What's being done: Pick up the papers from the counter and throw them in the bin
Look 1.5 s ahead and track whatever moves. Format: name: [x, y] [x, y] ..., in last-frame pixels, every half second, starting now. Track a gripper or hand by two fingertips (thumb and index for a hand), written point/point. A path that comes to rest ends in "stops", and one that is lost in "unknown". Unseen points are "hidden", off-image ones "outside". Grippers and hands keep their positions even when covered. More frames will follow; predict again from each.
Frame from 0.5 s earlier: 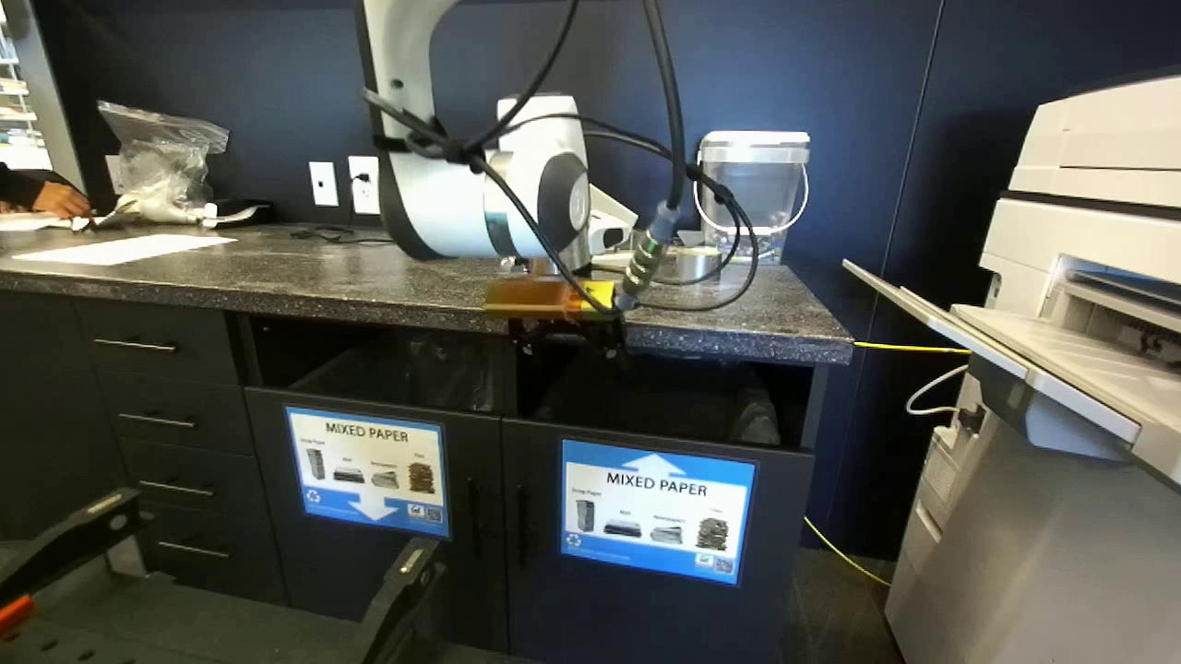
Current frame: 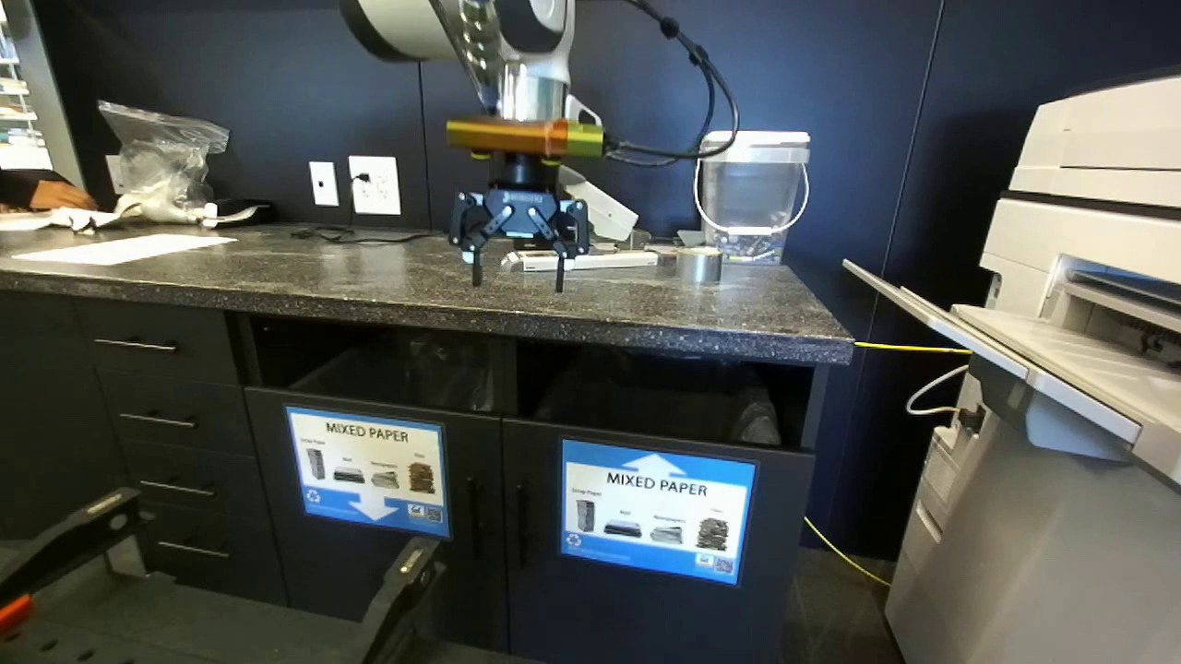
human hand: [72, 208]/[96, 208] [12, 207]/[29, 206] [26, 188]/[52, 180] [30, 190]/[55, 186]
gripper: [559, 289]/[484, 286] [554, 165]/[455, 154] [518, 79]/[409, 76] [468, 73]/[363, 72]

